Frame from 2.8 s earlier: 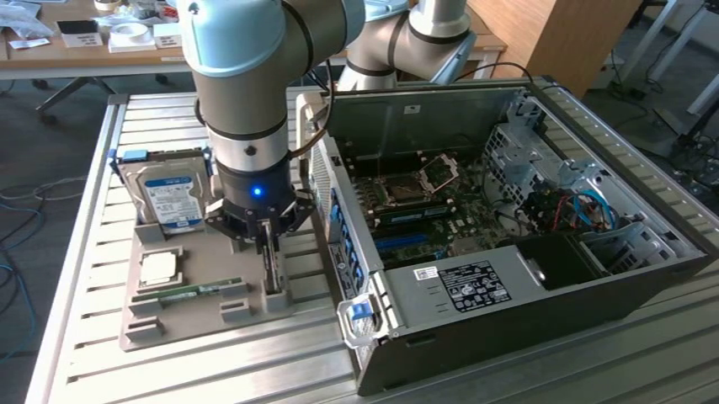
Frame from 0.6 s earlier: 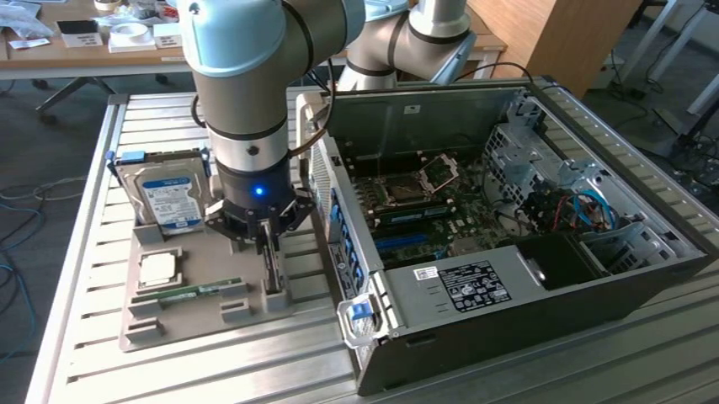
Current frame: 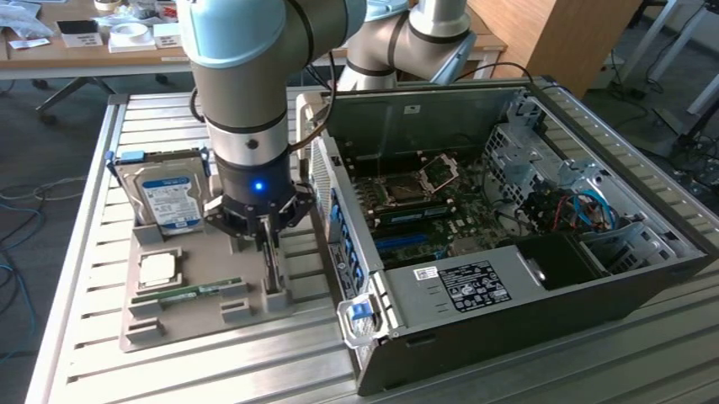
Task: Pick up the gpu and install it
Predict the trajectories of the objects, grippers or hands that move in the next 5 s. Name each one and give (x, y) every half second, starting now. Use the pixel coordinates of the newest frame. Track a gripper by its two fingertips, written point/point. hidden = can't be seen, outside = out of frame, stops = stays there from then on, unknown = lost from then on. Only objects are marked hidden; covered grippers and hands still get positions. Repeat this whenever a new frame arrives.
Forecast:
graphics card: (270, 250) (269, 246) (268, 240) (267, 233) (266, 223) (264, 214) (263, 202) (262, 190) (261, 175) (260, 164) (259, 156)
gripper: (275, 245)/(263, 247) (275, 240)/(262, 243) (274, 234)/(261, 237) (273, 227)/(260, 230) (272, 218)/(259, 221) (271, 209)/(257, 211) (271, 198)/(256, 200) (270, 187)/(255, 189) (269, 176)/(254, 178) (268, 164)/(253, 166) (268, 155)/(252, 157)

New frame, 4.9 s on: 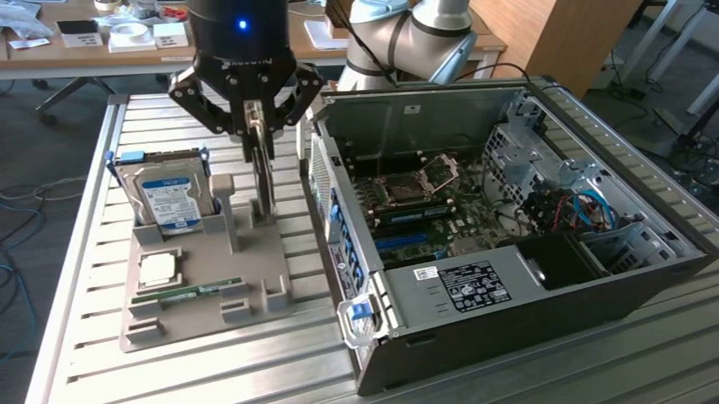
graphics card: (259, 157) (259, 151) (258, 146) (258, 143) (262, 141) (270, 139) (285, 139) (303, 137) (324, 136) (345, 134) (366, 133)
gripper: (268, 157)/(252, 159) (268, 151)/(251, 153) (267, 146)/(250, 147) (267, 143)/(250, 145) (267, 142)/(251, 144) (277, 141)/(260, 143) (291, 140)/(274, 141) (309, 137)/(293, 139) (329, 135)/(314, 137) (349, 132)/(334, 134) (368, 130)/(354, 131)

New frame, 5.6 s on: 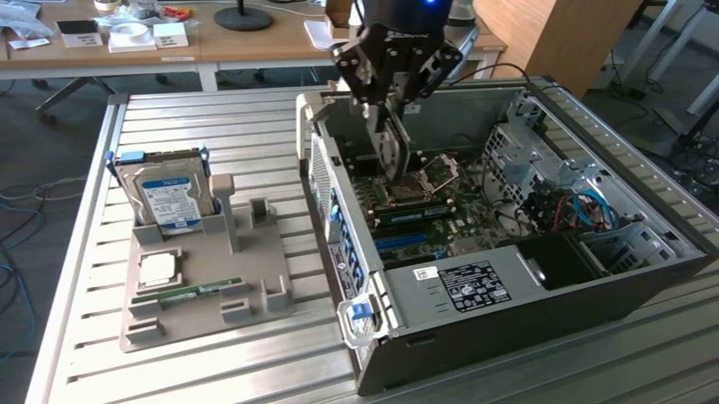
graphics card: (389, 130) (406, 129) (424, 127) (441, 126) (457, 124) (471, 122) (485, 119) (499, 117) (510, 115) (519, 114) (525, 113)
gripper: (390, 127)/(376, 129) (408, 125)/(395, 126) (426, 123)/(413, 124) (442, 121)/(430, 122) (459, 119)/(447, 120) (475, 117)/(463, 119) (491, 116)/(479, 117) (506, 114)/(495, 115) (520, 113)/(509, 114) (529, 112)/(518, 113) (534, 111)/(524, 112)

